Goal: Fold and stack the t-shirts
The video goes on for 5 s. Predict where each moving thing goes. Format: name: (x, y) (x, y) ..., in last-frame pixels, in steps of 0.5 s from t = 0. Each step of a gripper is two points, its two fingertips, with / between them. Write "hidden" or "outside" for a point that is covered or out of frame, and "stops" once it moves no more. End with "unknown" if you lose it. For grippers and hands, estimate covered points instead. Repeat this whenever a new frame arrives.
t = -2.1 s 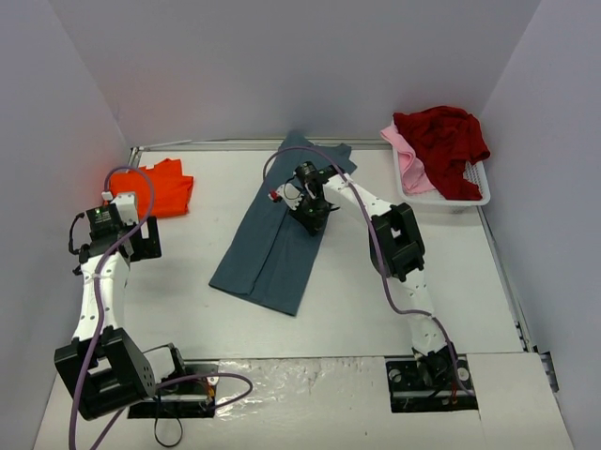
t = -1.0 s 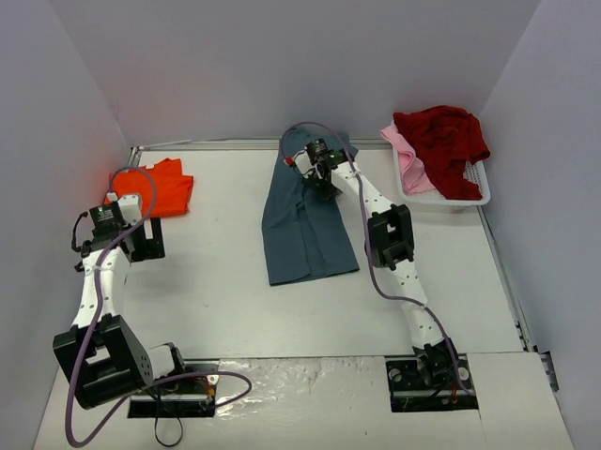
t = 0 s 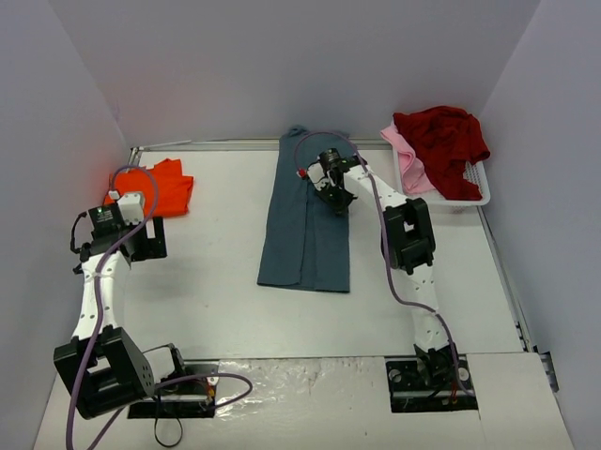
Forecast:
left gripper: (141, 219)/(158, 217) (170, 213)/(187, 213) (212, 211)/(230, 218) (254, 253)/(268, 265) (271, 273)/(277, 291) (278, 276)/(284, 294) (282, 279)/(287, 294) (281, 282)/(284, 289) (281, 283)/(282, 286) (278, 281)/(279, 284) (267, 268)/(268, 271)
right gripper: (317, 194)/(320, 191) (316, 183)/(328, 171) (360, 244)/(363, 224) (378, 258)/(378, 233) (390, 247)/(386, 221) (391, 248)/(386, 222) (393, 248)/(386, 223) (393, 248)/(386, 222) (393, 247)/(386, 222) (392, 247)/(386, 222) (386, 248)/(379, 223)

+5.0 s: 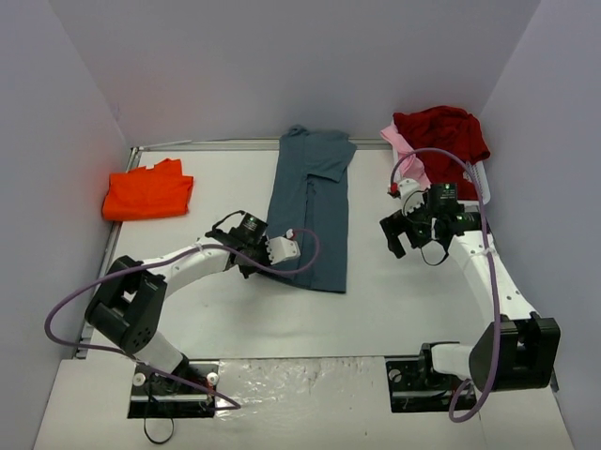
left gripper: (268, 268)/(269, 271) (266, 267)/(267, 270) (265, 266)/(267, 269) (263, 268)/(265, 270) (263, 268)/(265, 270) (263, 268)/(265, 270) (263, 268)/(265, 270) (263, 268)/(265, 270) (265, 270)/(267, 272) (265, 273)/(266, 275) (262, 286)/(264, 288)
right gripper: (388, 247)/(381, 221) (355, 269)/(343, 250) (347, 284)/(331, 270) (341, 289)/(324, 278) (336, 293)/(319, 283) (333, 293)/(319, 284) (330, 287)/(323, 283) (329, 283)/(327, 281) (328, 274)/(326, 271) stops

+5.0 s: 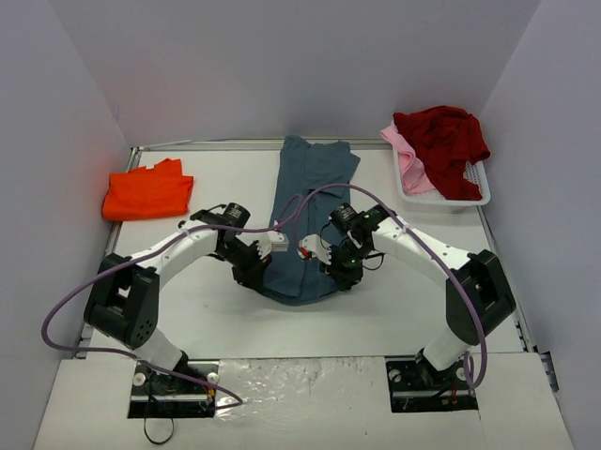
blue-grey t-shirt: (309, 222) (307, 231) (306, 236) (306, 234) (308, 231) (308, 227) (308, 223) (308, 219) (308, 217) stops
left gripper: (262, 285)/(264, 287) (263, 297)/(265, 299) (262, 307)/(264, 309) (266, 301)/(268, 303) (266, 289)/(268, 290) (268, 271)/(270, 273) (271, 247)/(273, 249) (273, 226)/(275, 227) (273, 217)/(275, 218) (272, 213)/(274, 214) (271, 210)/(273, 211)
right gripper: (328, 276)/(326, 273) (331, 278)/(329, 276) (333, 280)/(331, 277) (332, 276)/(331, 273) (332, 263)/(330, 260) (332, 248)/(330, 245) (332, 226)/(330, 223) (332, 211)/(330, 209) (331, 204)/(329, 201) (331, 200)/(329, 197) (331, 196)/(329, 193)

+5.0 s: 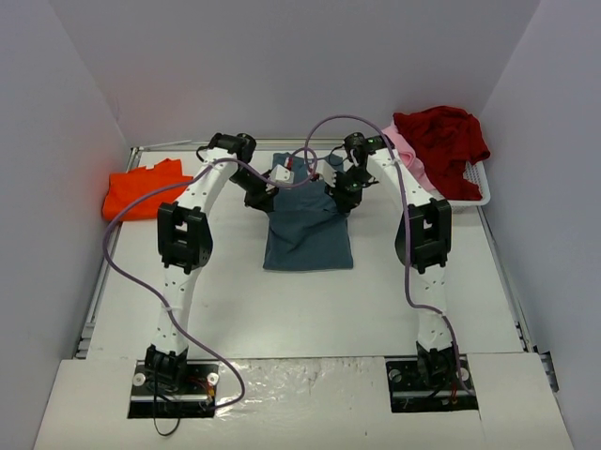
blue-grey t-shirt: (308, 214) (308, 214) (308, 214) (308, 214) (308, 214) (308, 214) (308, 214) (309, 215) (311, 217) (312, 220) (308, 230)
left gripper: (271, 210)/(273, 211) (274, 205)/(265, 225) (267, 205)/(261, 230) (259, 208)/(260, 239) (250, 211)/(258, 247) (253, 220)/(261, 257) (259, 227)/(266, 262) (262, 237)/(267, 265) (264, 249)/(267, 267) (266, 261)/(268, 269) (262, 273)/(263, 281)
right gripper: (331, 196)/(329, 193) (336, 206)/(322, 191) (340, 211)/(324, 191) (345, 227)/(331, 202) (350, 243)/(337, 213) (353, 254)/(342, 221) (352, 262)/(343, 227) (352, 266)/(345, 238) (353, 269)/(349, 251) (355, 272)/(352, 264) (355, 278)/(351, 270)

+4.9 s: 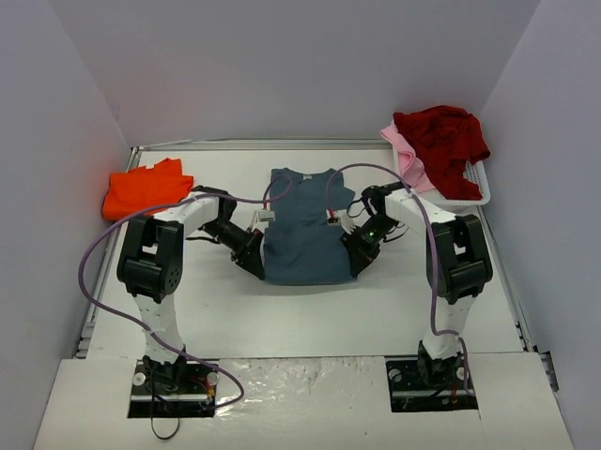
left gripper: (263, 276)/(264, 279) (258, 259)/(257, 289) (236, 207)/(252, 217) (210, 209)/(227, 212) (204, 208)/(222, 210) (247, 254)/(260, 266) (274, 290)/(281, 308) (283, 302)/(287, 318) (286, 303)/(287, 312) (286, 302)/(287, 306) (281, 298)/(281, 301)
right gripper: (355, 277)/(353, 273) (354, 284)/(338, 249) (355, 233)/(344, 206) (358, 235)/(345, 210) (356, 238)/(344, 213) (357, 248)/(344, 223) (365, 255)/(351, 229) (373, 257)/(359, 229) (374, 258)/(359, 229) (375, 258)/(360, 230) (374, 261)/(362, 235)

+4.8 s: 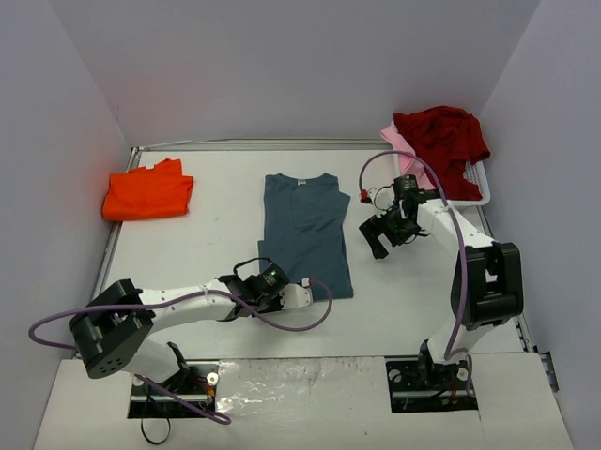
left gripper: (285, 303)/(285, 306) (275, 291)/(276, 294) (269, 287)/(270, 290) (267, 290)/(268, 293) (265, 291)/(266, 294) (264, 291)/(265, 294) (264, 292)/(265, 295) (263, 293)/(264, 296) (261, 296)/(261, 299) (258, 297)/(258, 300) (258, 287)/(258, 290)
right gripper: (375, 257)/(361, 228) (372, 267)/(365, 246) (365, 279)/(359, 261) (354, 291)/(347, 275) (344, 302)/(336, 287) (340, 303)/(333, 291) (337, 293)/(334, 288) (334, 285)/(332, 282) (337, 282)/(335, 279) (339, 279)/(337, 276) (336, 268)/(334, 266)

